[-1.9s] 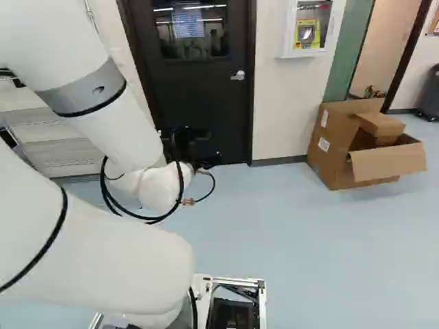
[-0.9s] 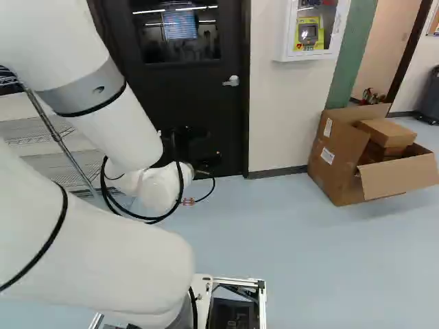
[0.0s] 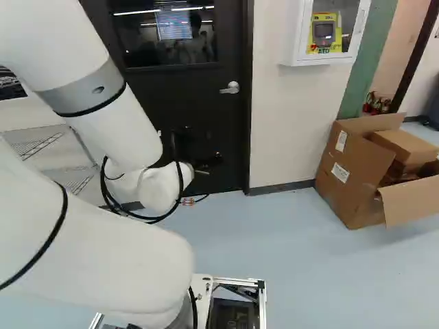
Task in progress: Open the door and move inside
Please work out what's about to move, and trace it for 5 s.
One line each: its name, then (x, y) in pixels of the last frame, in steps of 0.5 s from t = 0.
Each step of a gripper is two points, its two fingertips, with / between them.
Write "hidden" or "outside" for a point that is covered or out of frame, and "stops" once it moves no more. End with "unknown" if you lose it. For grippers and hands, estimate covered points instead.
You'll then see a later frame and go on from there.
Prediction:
dark door with window and lever handle: (175, 88) (172, 91) (167, 96) (158, 101) (155, 103) stops
black robot gripper: (215, 157)/(220, 158) (215, 157)/(220, 158) (215, 157)/(220, 158) (215, 157)/(220, 158) (216, 154)/(220, 155) (216, 143)/(221, 143) (215, 130)/(220, 131) (215, 122)/(220, 123) (215, 115)/(220, 115) (214, 108)/(219, 109) (214, 102)/(218, 103)

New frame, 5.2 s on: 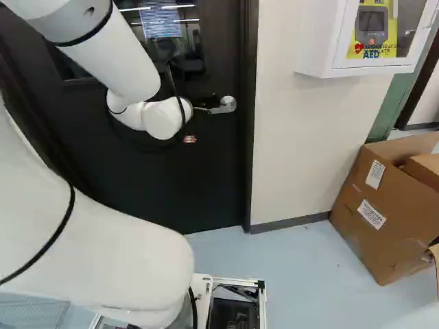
black robot gripper: (213, 99)/(218, 100) (213, 101)/(218, 102) (213, 108)/(217, 108) (213, 115)/(217, 116) (213, 123)/(218, 124) (213, 126)/(218, 127) (213, 126)/(218, 126) (213, 124)/(218, 124) (213, 115)/(218, 116) (214, 108)/(218, 109) (216, 104)/(221, 104)

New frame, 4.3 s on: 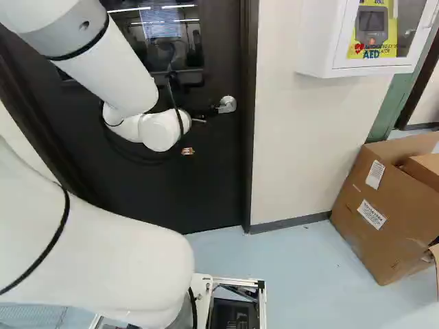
black robot gripper: (213, 110)/(217, 110) (215, 105)/(220, 106) (218, 101)/(223, 102) (219, 104)/(224, 104) (219, 110)/(224, 111) (221, 117)/(225, 118) (221, 125)/(226, 125) (222, 125)/(227, 125) (224, 122)/(228, 123) (224, 118)/(228, 119) (222, 115)/(226, 116)

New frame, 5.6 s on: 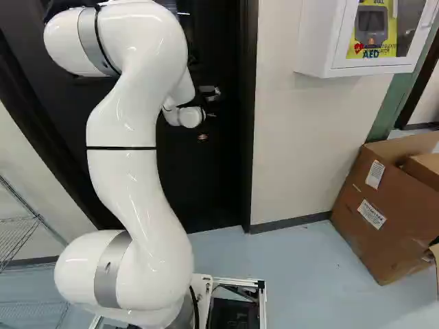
dark door with window and lever handle: (146, 97) (145, 97) (144, 97) (142, 96) (140, 95) (138, 95) stops
black robot gripper: (219, 113)/(223, 114) (214, 112)/(218, 113) (207, 112)/(211, 113) (201, 111)/(205, 112) (198, 112)/(202, 113) (195, 113)/(199, 113) (193, 114)/(197, 114) (192, 116)/(196, 117) (194, 119)/(198, 120) (195, 124)/(200, 125) (197, 130)/(202, 130)

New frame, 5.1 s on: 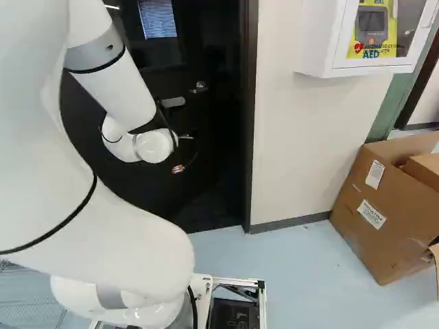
dark door with window and lever handle: (136, 95) (136, 95) (136, 95) (138, 95) (147, 97) (155, 99) (153, 101) (152, 104) (150, 106) (149, 109) (149, 110)

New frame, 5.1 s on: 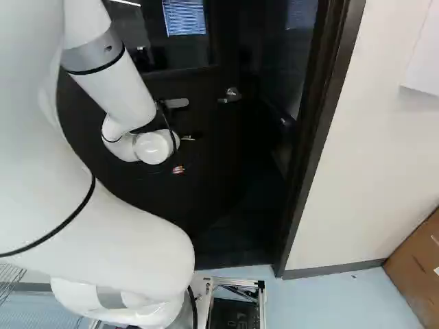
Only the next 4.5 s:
dark door with window and lever handle: (149, 110) (149, 110) (145, 108) (137, 106) (128, 104) (121, 103) (112, 102) (103, 101) (94, 102) (87, 103)
black robot gripper: (200, 133)/(204, 134) (196, 130)/(201, 130) (190, 127)/(195, 127) (182, 124)/(187, 124) (176, 122)/(180, 122) (169, 120)/(173, 120) (161, 118)/(165, 119) (153, 117)/(157, 118) (144, 116)/(148, 117) (138, 115)/(142, 116)

